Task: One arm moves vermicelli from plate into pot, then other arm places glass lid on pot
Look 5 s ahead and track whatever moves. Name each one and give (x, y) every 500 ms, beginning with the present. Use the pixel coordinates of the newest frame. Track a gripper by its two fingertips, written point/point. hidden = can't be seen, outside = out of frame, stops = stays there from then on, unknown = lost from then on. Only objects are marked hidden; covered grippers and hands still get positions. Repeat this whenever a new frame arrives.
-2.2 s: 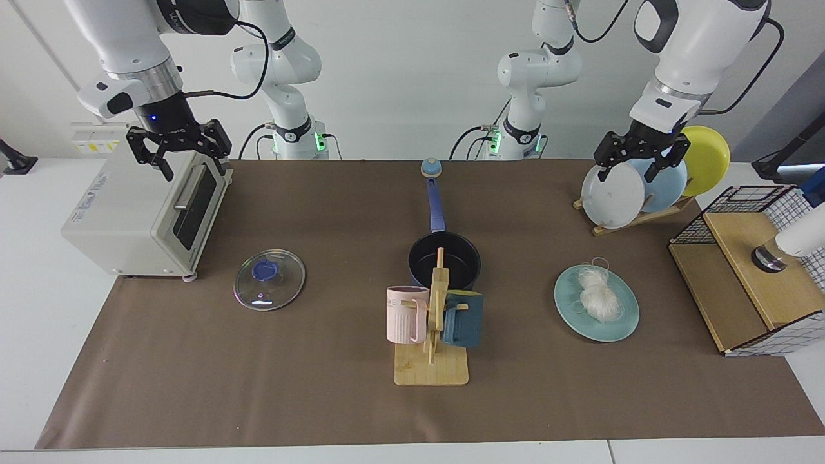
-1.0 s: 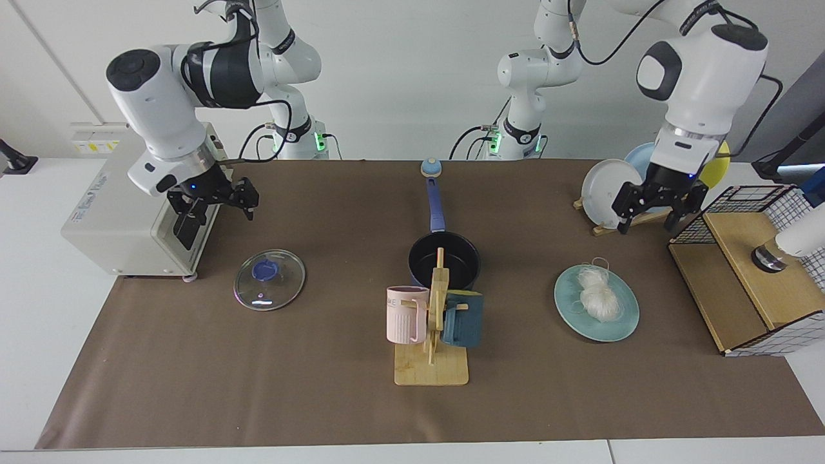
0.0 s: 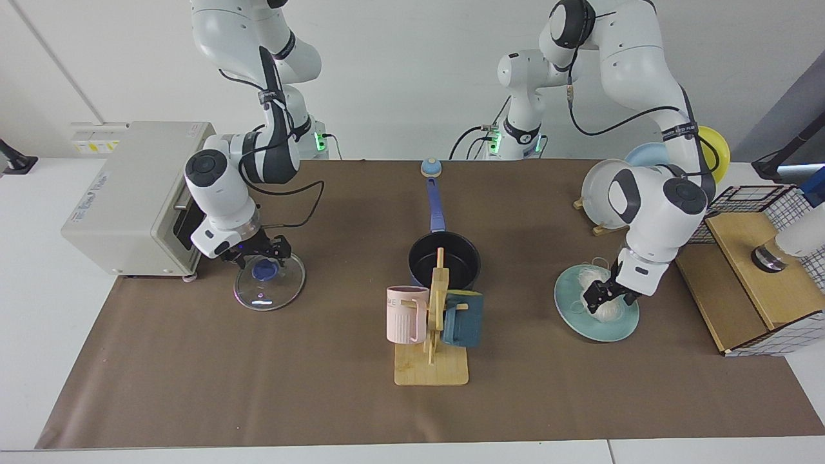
glass lid with blue knob: (269, 280) (269, 280) (269, 280) (267, 279) (258, 258) (253, 241) (254, 238) (254, 238) (262, 237) (295, 234) (351, 230)
white vermicelli bundle: (598, 294) (598, 294) (599, 296) (606, 288) (547, 243) (478, 225) (448, 248) (443, 266) stops
left gripper: (242, 268)/(284, 266) (247, 274)/(286, 273) (250, 275)/(281, 274) (249, 273)/(279, 273) (239, 251)/(269, 251) (233, 233)/(262, 232) (234, 231)/(263, 229) (235, 230)/(265, 229) (243, 229)/(273, 228) (277, 226)/(306, 225) (335, 221)/(364, 220)
right gripper: (592, 309)/(627, 303) (582, 308)/(615, 300) (585, 308)/(610, 299) (593, 297)/(617, 287) (532, 245)/(560, 236) (463, 222)/(492, 216) (435, 244)/(462, 241) (432, 262)/(456, 259) (429, 263)/(459, 263) (441, 254)/(480, 255) (490, 229)/(536, 228)

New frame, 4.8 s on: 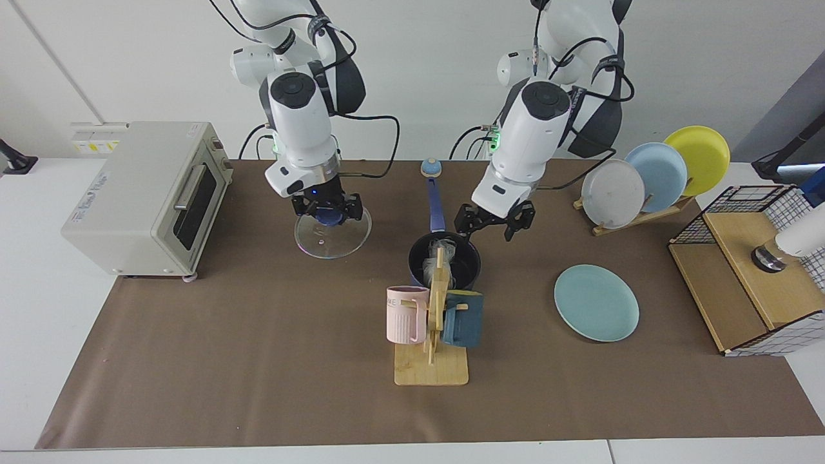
glass lid with blue knob: (333, 229) (383, 231) (409, 236) (435, 246) (446, 259) stops
left gripper: (314, 220)/(344, 219) (369, 222)/(397, 222) (397, 227)/(425, 227) (424, 237)/(451, 237) (434, 253)/(462, 254) (434, 254)/(462, 255) (434, 254)/(462, 255) (429, 252)/(465, 255) (420, 239)/(462, 248) (391, 226)/(439, 235) (328, 223)/(378, 229)
right gripper: (464, 238)/(509, 238) (534, 212)/(581, 210) (572, 201)/(618, 198) (596, 198)/(642, 197) stops

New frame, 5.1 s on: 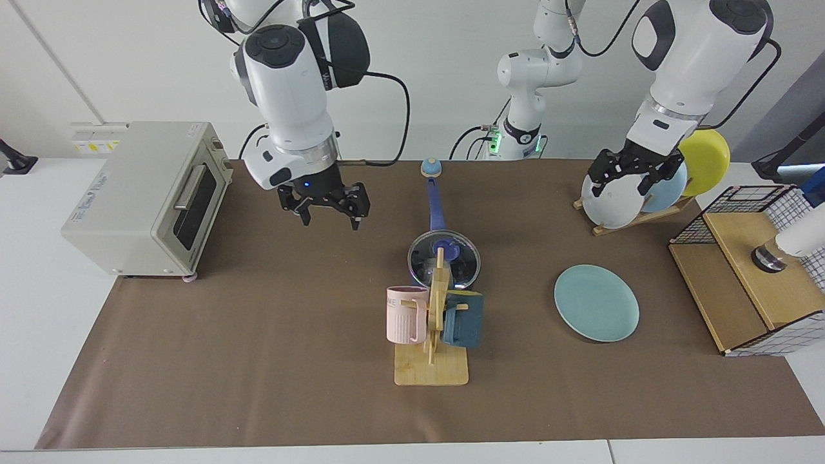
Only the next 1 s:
left gripper: (305, 224)/(356, 228) (208, 199)/(266, 200) (172, 179)/(227, 179)

